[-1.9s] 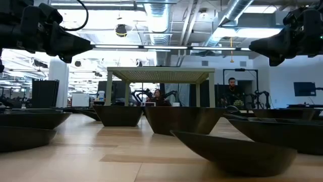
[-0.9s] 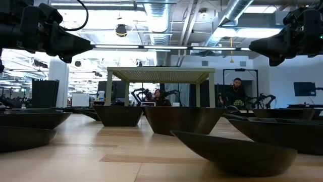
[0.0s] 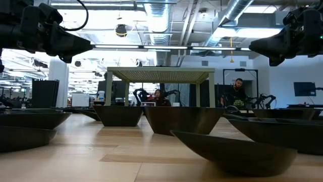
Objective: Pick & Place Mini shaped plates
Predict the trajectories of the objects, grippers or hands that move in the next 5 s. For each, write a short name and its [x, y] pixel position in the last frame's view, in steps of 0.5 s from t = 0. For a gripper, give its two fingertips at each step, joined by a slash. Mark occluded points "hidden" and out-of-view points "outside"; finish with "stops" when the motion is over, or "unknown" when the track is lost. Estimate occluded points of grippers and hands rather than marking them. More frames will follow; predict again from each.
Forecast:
robot's left gripper: [91, 47]/[89, 44] [91, 47]/[89, 44] [91, 47]/[89, 44] [91, 47]/[89, 44] [91, 47]/[89, 44] [91, 47]/[89, 44] [91, 47]/[89, 44] [92, 41]/[90, 37] [102, 23]/[100, 19] [74, 64]/[74, 60] [43, 98]/[44, 97]
robot's right gripper: [250, 46]/[249, 49] [250, 46]/[249, 49] [250, 46]/[249, 49] [250, 46]/[249, 49] [250, 46]/[249, 49] [250, 46]/[249, 49] [250, 46]/[249, 48] [250, 43]/[248, 45] [255, 5]/[253, 8] [215, 27]/[214, 29] [198, 49]/[197, 49]

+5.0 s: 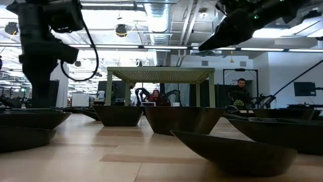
small black plate: [33, 114] [33, 113] [36, 103] [56, 81] [99, 72] [134, 65] [135, 67] stops
small black plate: [31, 122] [31, 122] [31, 122] [31, 122] [31, 122] [31, 122] [31, 122] [31, 122] [31, 122] [47, 110] [86, 78]
robot's left gripper: [43, 98]/[44, 97] [36, 113]/[37, 113] [40, 115]/[40, 115] [74, 60]/[74, 60] [136, 33]/[136, 33] [131, 65]/[131, 65] [133, 63]/[135, 63] [149, 51]/[150, 50] [125, 50]/[122, 43] [41, 116]/[40, 112] [35, 121]/[35, 120]
robot's right gripper: [198, 49]/[197, 49] [185, 51]/[185, 51] [186, 53]/[185, 51] [191, 45]/[191, 42] [201, 33]/[201, 33] [202, 45]/[203, 44] stops

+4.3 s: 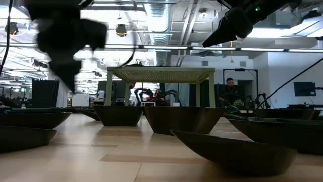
small black plate: [31, 122] [70, 91] [109, 59] [140, 36] [139, 52] [138, 61] [138, 65] stops
robot's left gripper: [70, 96]/[67, 89] [36, 123]/[34, 120] [81, 72]/[81, 72] [144, 31]/[144, 31] [138, 49]/[138, 49] [133, 60]/[133, 60] [134, 59]/[136, 58] [147, 24]/[147, 20] [101, 54]/[98, 49] [51, 79]/[45, 72] [86, 78]/[84, 75]
robot's right gripper: [203, 45]/[203, 44] [203, 45]/[203, 44] [203, 45]/[203, 44] [203, 45]/[203, 45] [203, 45]/[203, 45] [203, 46]/[203, 45] [203, 46]/[203, 45] [203, 46]/[203, 45] [203, 45]/[203, 45] [201, 43]/[202, 44] [203, 92]/[195, 91]

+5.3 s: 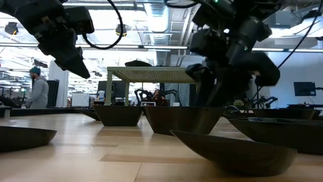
small black plate: hidden hidden hidden hidden hidden hidden hidden [150, 22] [141, 48] [140, 56] [138, 61]
robot's left gripper: [88, 77]/[86, 73] [89, 75]/[87, 72] [90, 75]/[88, 71] [90, 75]/[88, 71] [90, 74]/[88, 71] [90, 74]/[88, 71] [91, 73]/[88, 70] [94, 71]/[91, 67] [96, 68]/[93, 64] stops
robot's right gripper: [204, 115]/[194, 112] [192, 119]/[191, 119] [175, 70]/[174, 70] [196, 91]/[192, 91] [201, 128]/[187, 122] [195, 125]/[194, 124] [190, 76]/[190, 76] [156, 27]/[156, 27] [145, 54]/[145, 54] [149, 59]/[148, 56] [151, 60]/[148, 57]

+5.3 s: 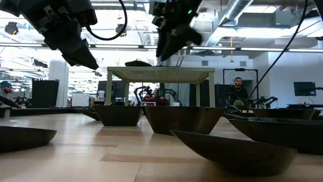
small black plate: [285, 135] [285, 135] [285, 135] [283, 133] [280, 130] [277, 126] [274, 122] [277, 134] [277, 134] [277, 134] [274, 124]
black teardrop-shaped dish: [235, 153] [235, 153] [235, 153] [229, 154] [222, 155] [215, 156] stops
robot's left gripper: [97, 67]/[94, 63] [97, 66]/[95, 62] [117, 53]/[115, 49] [123, 55]/[122, 53] [123, 55]/[122, 53] [123, 55]/[122, 53] [123, 55]/[122, 53] [117, 50]/[114, 45] [112, 45]/[108, 40] stops
robot's right gripper: [161, 60]/[157, 56] [244, 39]/[228, 44] [247, 27]/[231, 43] [270, 76]/[259, 87] [270, 118]/[263, 121] [280, 155]/[269, 149] [278, 111]/[275, 111] [232, 30]/[230, 32] [288, 104]/[258, 105] [284, 134]/[257, 129] [281, 150]/[278, 148]

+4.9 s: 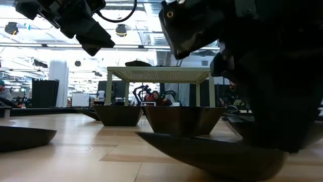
small black plate: [277, 133] [265, 88] [187, 43] [150, 45] [141, 53] [138, 60] [137, 63] stops
robot's left gripper: [113, 45]/[109, 39] [113, 42]/[109, 36] outside outside outside outside outside outside stops
robot's right gripper: [289, 154]/[276, 148] [272, 70]/[271, 70] [182, 10]/[182, 10] [151, 46]/[151, 46] [146, 53]/[145, 52] [143, 54]/[141, 51] [143, 50]/[142, 47] [138, 45]/[137, 42] [136, 43]/[135, 40] [133, 39]/[132, 36] [137, 43]/[135, 38]

